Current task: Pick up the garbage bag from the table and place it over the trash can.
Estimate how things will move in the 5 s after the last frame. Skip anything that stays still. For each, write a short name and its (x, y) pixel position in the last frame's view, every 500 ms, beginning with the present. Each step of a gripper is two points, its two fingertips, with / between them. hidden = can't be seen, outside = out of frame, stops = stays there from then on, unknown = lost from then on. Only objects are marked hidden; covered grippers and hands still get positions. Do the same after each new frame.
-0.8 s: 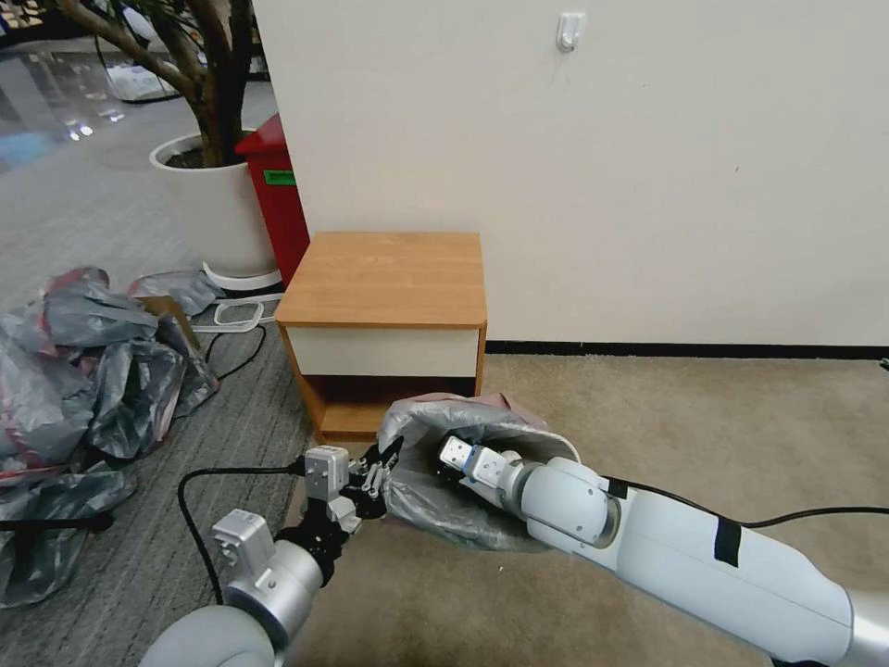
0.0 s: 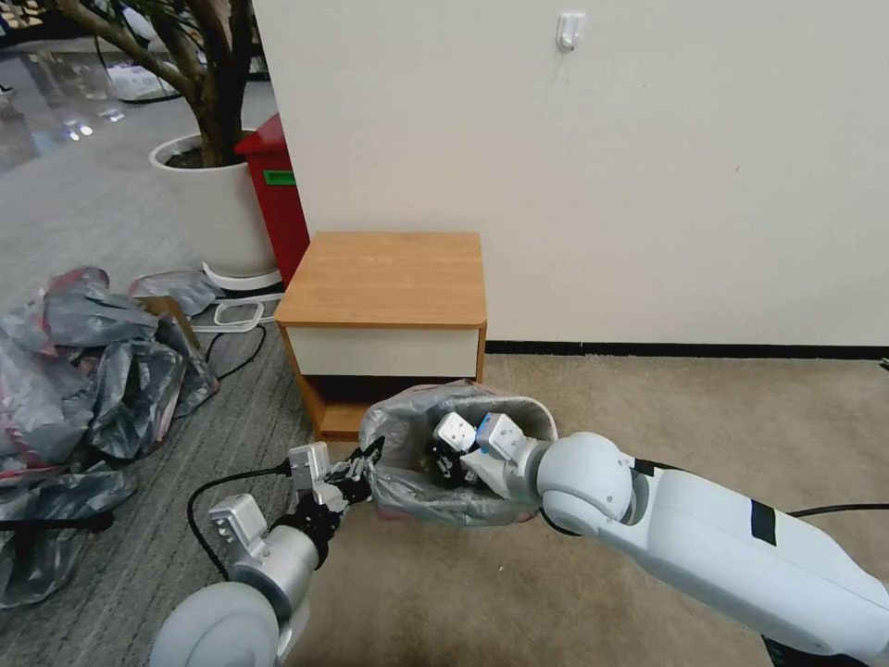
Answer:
gray plastic garbage bag: (456, 454) (448, 453) (448, 484) (449, 520) (449, 547) (442, 557) (434, 546) stops
white trash can: (463, 459) (454, 457) (453, 488) (453, 524) (452, 551) (445, 562) (437, 552) stops
robot's left gripper: (378, 439)/(383, 438) (373, 443)/(378, 442) (372, 471)/(376, 470) (373, 505)/(377, 503) (370, 525)/(374, 524) (363, 536)/(372, 534) (337, 540)/(378, 530) (285, 478)/(350, 473) (173, 450)/(255, 455) (176, 467)/(259, 470) (176, 466)/(259, 469)
robot's right gripper: (426, 448)/(426, 448) (431, 441)/(430, 441) (486, 420)/(483, 422) (584, 406)/(543, 414) (623, 418)/(552, 421) (622, 424)/(551, 425) (619, 428)/(549, 428) (622, 439)/(554, 434) (655, 474)/(580, 466) (667, 482)/(588, 476) (666, 482)/(588, 476)

